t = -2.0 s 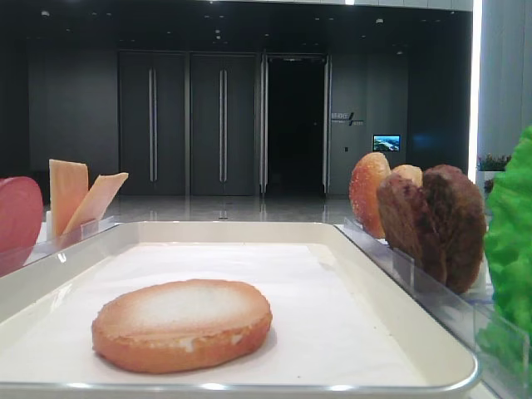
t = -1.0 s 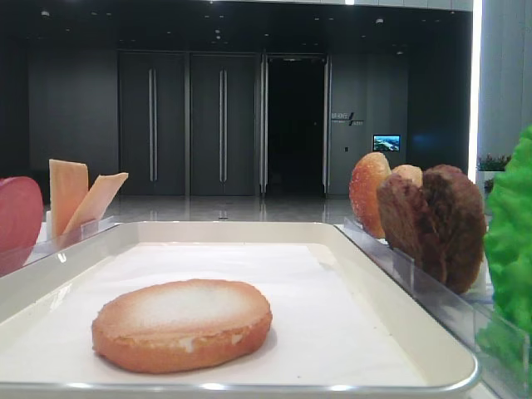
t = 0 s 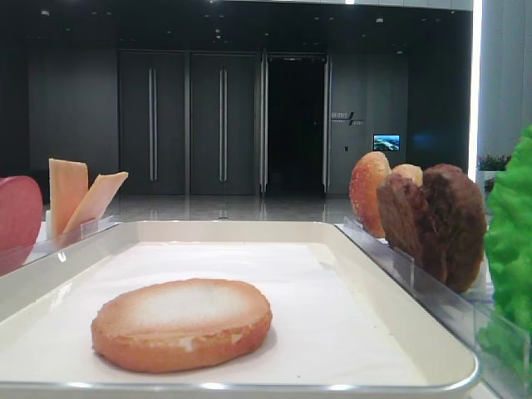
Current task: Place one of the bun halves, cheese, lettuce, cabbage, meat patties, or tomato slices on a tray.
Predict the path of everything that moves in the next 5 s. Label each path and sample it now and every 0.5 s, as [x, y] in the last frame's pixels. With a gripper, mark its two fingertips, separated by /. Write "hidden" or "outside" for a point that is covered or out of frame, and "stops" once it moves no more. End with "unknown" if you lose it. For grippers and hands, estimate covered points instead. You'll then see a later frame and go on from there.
green lettuce leaf: [522, 229] [522, 229] [522, 229] [522, 229] [522, 229] [522, 229] [523, 229] [523, 221] [492, 118] [354, 130] [216, 142]
black robot gripper: outside outside outside [524, 31]/[530, 31] [511, 90]/[530, 90] [515, 119]/[530, 119] [530, 126]/[530, 128] outside [502, 12]/[515, 9] [371, 30]/[387, 32] [240, 48]/[259, 54]

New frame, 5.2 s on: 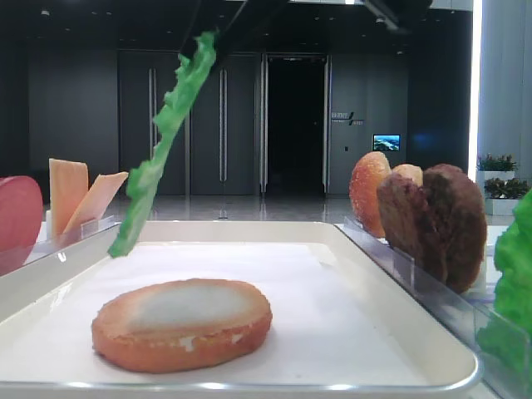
green lettuce leaf: [161, 146] [140, 192] [132, 215] [125, 196] [108, 175] [98, 175] [108, 203] [121, 236] [142, 255] [159, 273] [172, 294]
black robot gripper: [188, 55]/[208, 63] [163, 99]/[183, 111] [154, 119]/[175, 134] [154, 102]/[175, 118] [143, 83]/[163, 99] [134, 82]/[154, 98] [141, 112]/[161, 126] [150, 146]/[170, 157] [173, 168]/[194, 178] [185, 175]/[225, 191] [188, 179]/[255, 204]

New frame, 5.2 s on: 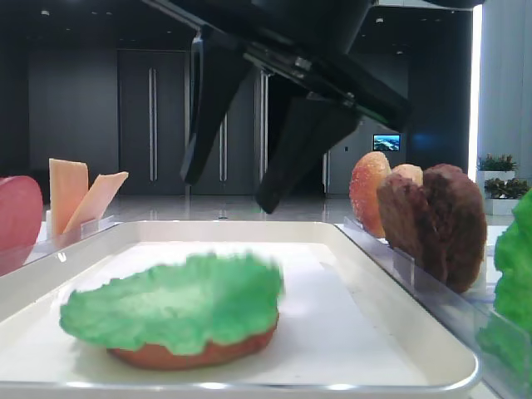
black robot gripper: [190, 180]/[265, 209] [247, 204]/[345, 222] [262, 119]/[353, 135] [355, 54]/[430, 64] outside outside outside outside outside outside outside

